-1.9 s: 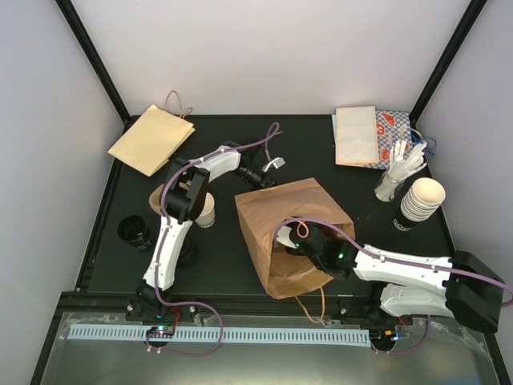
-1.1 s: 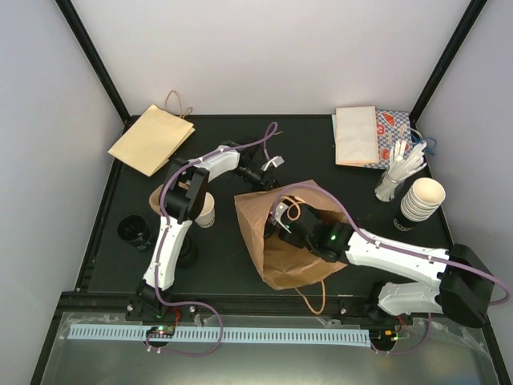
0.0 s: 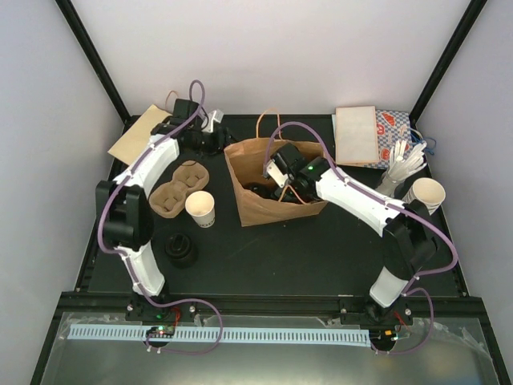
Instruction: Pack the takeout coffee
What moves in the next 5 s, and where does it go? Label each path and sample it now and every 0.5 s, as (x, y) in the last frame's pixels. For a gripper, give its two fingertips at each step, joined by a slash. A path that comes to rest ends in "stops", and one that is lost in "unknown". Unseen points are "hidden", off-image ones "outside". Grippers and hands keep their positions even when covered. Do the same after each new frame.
robot's left gripper: (230, 150)/(242, 145) (225, 135)/(240, 134) (232, 130)/(249, 138) (240, 130)/(253, 141) (257, 146)/(260, 149) (255, 145)/(255, 145) stops
robot's right gripper: (279, 200)/(292, 185) (280, 202)/(295, 187) (281, 202)/(295, 187) (280, 201)/(295, 187) (280, 201)/(295, 186) (282, 201)/(298, 188) stops

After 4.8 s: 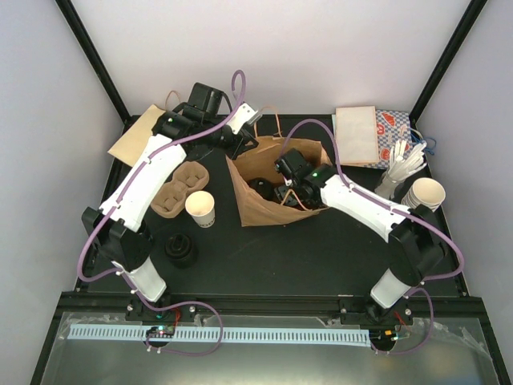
brown paper bag: (277, 181) (277, 181) (278, 182) (279, 184) (279, 185) (279, 185) (279, 185) (280, 183) (280, 181) (283, 186) (282, 209)
coffee cup with black lid: (260, 192) (260, 192) (262, 196) (263, 199) (262, 201) (261, 201) (260, 201) (260, 201) (254, 198) (252, 201) (250, 212)
coffee cup with black lid: (293, 197) (294, 197) (295, 198) (295, 198) (295, 198) (294, 196) (293, 195) (293, 193) (287, 192) (285, 192) (285, 206)
cardboard cup carrier: hidden hidden hidden hidden hidden hidden hidden hidden (270, 196) (269, 197) (269, 207)
robot's left gripper: (256, 145)/(256, 145) (256, 144)/(256, 145) (256, 144)/(257, 144) (256, 145)/(256, 145) (256, 146)/(256, 146) (257, 148)/(257, 148) (258, 150)/(258, 150) (256, 148)/(256, 149) (254, 148)/(254, 149) (257, 163)/(257, 163) (255, 170)/(255, 170)
robot's right gripper: (283, 199)/(301, 190) (285, 197)/(304, 189) (284, 198)/(303, 190) (285, 204)/(312, 192) (287, 199)/(314, 186) (281, 184)/(310, 172) (279, 169)/(309, 156) (296, 157)/(329, 145) (324, 167)/(360, 157) (331, 189)/(365, 180) (325, 202)/(356, 194)

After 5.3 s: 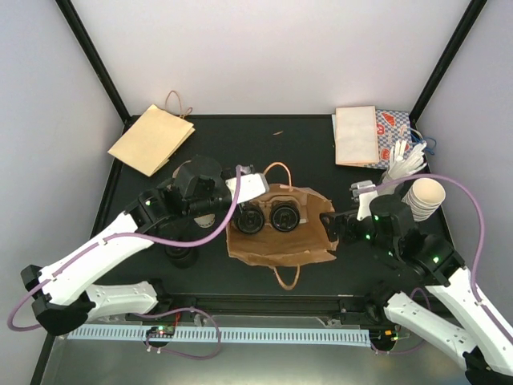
brown paper bag: (281, 226) (283, 236) (282, 240) (281, 230) (278, 206) (276, 182) stops
coffee cup with black lid: (249, 219) (254, 228) (254, 230) (254, 230) hidden hidden hidden hidden hidden hidden hidden
coffee cup with black lid: (285, 217) (289, 224) (289, 228) (289, 228) hidden hidden hidden hidden hidden hidden hidden
cardboard cup carrier: (270, 213) (273, 221) (273, 225) (273, 225) hidden hidden hidden hidden hidden hidden hidden
robot's left gripper: (260, 188)/(260, 189) (260, 209)/(260, 210) (259, 221)/(259, 222) (266, 207)/(266, 207) (265, 166)/(269, 170) (230, 138)/(258, 159) (164, 177)/(197, 186) (164, 206)/(196, 208) (178, 204)/(206, 210) (183, 202)/(210, 210) (186, 200)/(212, 209)
robot's right gripper: (320, 216)/(350, 209) (319, 239)/(338, 218) (331, 241)/(351, 216) (336, 209)/(365, 201) (352, 182)/(389, 185) (360, 183)/(397, 187) (348, 187)/(385, 188) (347, 186)/(384, 187) (369, 163)/(404, 171) (394, 160)/(419, 170) (395, 153)/(417, 162)

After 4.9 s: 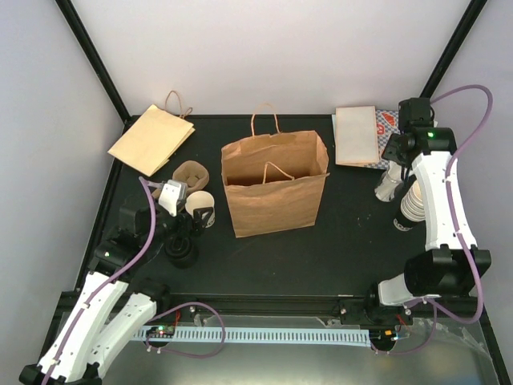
pair of white wrapped straws: (398, 168) (398, 168) (398, 168) (398, 168) (398, 168) (398, 168) (398, 165) (392, 154) (366, 131) (327, 122) (310, 137)
robot's right gripper: (395, 153)/(417, 162) (391, 155)/(412, 164) (391, 157)/(410, 165) (389, 158)/(404, 164) (396, 159)/(398, 160) (401, 155)/(401, 155) (403, 146)/(403, 146) (405, 141)/(405, 141) (388, 128)/(388, 128) (364, 125)/(364, 125) (350, 140)/(350, 140)

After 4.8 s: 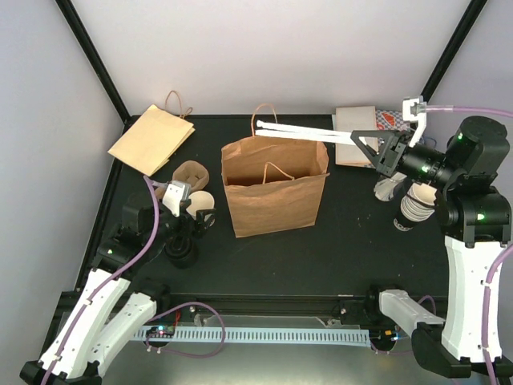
pair of white wrapped straws: (311, 134) (308, 143) (296, 155) (289, 178) hidden hidden hidden hidden hidden hidden hidden
robot's left gripper: (190, 201)/(216, 211) (191, 202)/(216, 212) (191, 202)/(217, 212) (191, 202)/(216, 212) (191, 202)/(216, 212) (191, 202)/(216, 212) (181, 197)/(209, 207) (163, 190)/(195, 198) (164, 181)/(196, 186) (150, 184)/(182, 183) (151, 185)/(182, 184)
robot's right gripper: (353, 135)/(353, 135) (347, 142)/(347, 142) (331, 148)/(331, 148) (314, 148)/(324, 149) (328, 143)/(352, 142) (333, 152)/(360, 149) (339, 177)/(368, 169) (334, 195)/(363, 185) (336, 188)/(366, 181) (344, 186)/(371, 182) (346, 182)/(375, 179)

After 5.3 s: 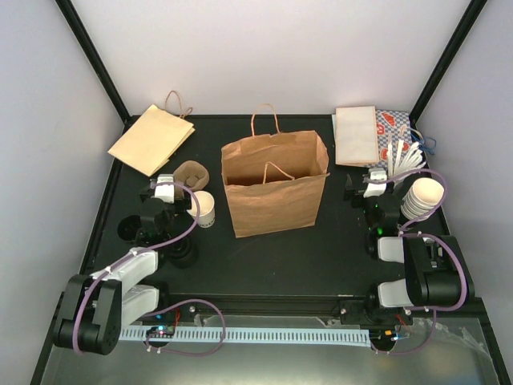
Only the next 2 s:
robot's left gripper: (153, 183)/(184, 182) (157, 179)/(187, 181) (161, 175)/(191, 178) stops

